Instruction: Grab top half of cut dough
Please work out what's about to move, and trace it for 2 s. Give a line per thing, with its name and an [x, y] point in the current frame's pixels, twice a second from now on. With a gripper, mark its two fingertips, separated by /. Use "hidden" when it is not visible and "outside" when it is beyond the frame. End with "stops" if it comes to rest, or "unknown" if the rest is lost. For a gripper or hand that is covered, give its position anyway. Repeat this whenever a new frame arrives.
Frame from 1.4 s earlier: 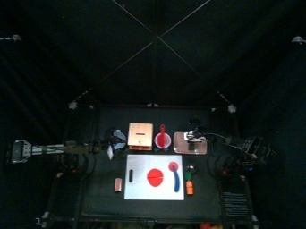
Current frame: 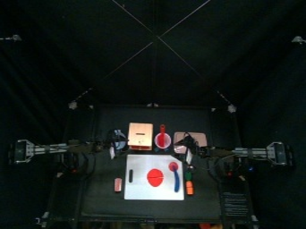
robot's right gripper: [173, 156]/[175, 146] [170, 156]/[174, 149] [165, 168]/[171, 165] [159, 176]/[166, 173] [155, 178]/[163, 176]

